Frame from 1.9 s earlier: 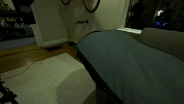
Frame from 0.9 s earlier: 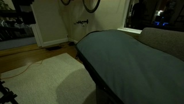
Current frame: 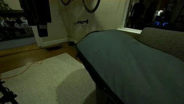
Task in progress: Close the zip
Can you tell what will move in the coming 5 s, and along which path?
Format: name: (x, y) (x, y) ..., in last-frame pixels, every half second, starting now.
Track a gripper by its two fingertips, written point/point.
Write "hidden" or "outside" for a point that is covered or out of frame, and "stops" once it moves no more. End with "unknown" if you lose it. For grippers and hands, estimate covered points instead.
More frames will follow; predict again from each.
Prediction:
black robot gripper: (44, 36)/(31, 25) (50, 39)/(36, 29) (55, 42)/(41, 31) (61, 43)/(49, 34) (64, 46)/(53, 37) (65, 48)/(55, 40) (69, 52)/(60, 44) (74, 55)/(67, 48) (76, 58)/(70, 51) (77, 59)/(71, 52) (77, 60)/(72, 54)

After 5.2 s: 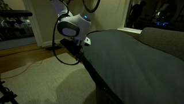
black robot gripper: (78, 60)/(72, 55) (79, 61)/(74, 55) (79, 61)/(74, 55) (79, 61)/(74, 55) (79, 60)/(74, 55) (79, 60)/(75, 55) (79, 60)/(75, 56) (78, 59)/(76, 57) (78, 59)/(77, 59) stops

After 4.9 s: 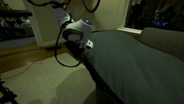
black zipper pull: (78, 59) (80, 61) (83, 63) (85, 65) (86, 67) (87, 69) (89, 72) (90, 73) (91, 73) stops
black robot gripper: (78, 60)/(77, 59) (80, 61)/(80, 61) (83, 63)/(82, 63) (85, 65)/(84, 65) (86, 67)/(85, 67) (87, 70)/(87, 69) (89, 73)/(88, 72) (90, 74)/(89, 73) (91, 74)/(90, 73) stops

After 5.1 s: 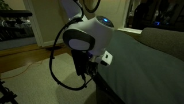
black robot gripper: (92, 75)/(91, 74) (105, 96)/(104, 95) (109, 103)/(108, 103) (105, 99)/(102, 97) (100, 94)/(95, 89) (95, 89)/(88, 81) (96, 89)/(86, 78) (93, 85)/(83, 75) (89, 83)/(80, 73) (88, 82)/(79, 73) (87, 82)/(80, 73)

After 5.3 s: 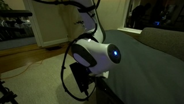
black robot gripper: (87, 82)/(80, 73) (88, 81)/(82, 74) (88, 80)/(85, 76) (87, 79)/(86, 78) (92, 84)/(91, 83) (98, 90)/(96, 88) (98, 90)/(93, 84) (97, 89)/(89, 80) (95, 87)/(86, 77) (94, 85)/(85, 75) (93, 83)/(84, 73)

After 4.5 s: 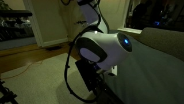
black robot gripper: (94, 85)/(85, 75) (93, 83)/(84, 73) (93, 81)/(85, 71) (94, 81)/(86, 71) (93, 81)/(85, 72) (91, 80)/(86, 74) (89, 78)/(87, 76) (89, 77)/(88, 76) (87, 77)/(86, 77) (86, 77)/(85, 76) (88, 77)/(87, 76)

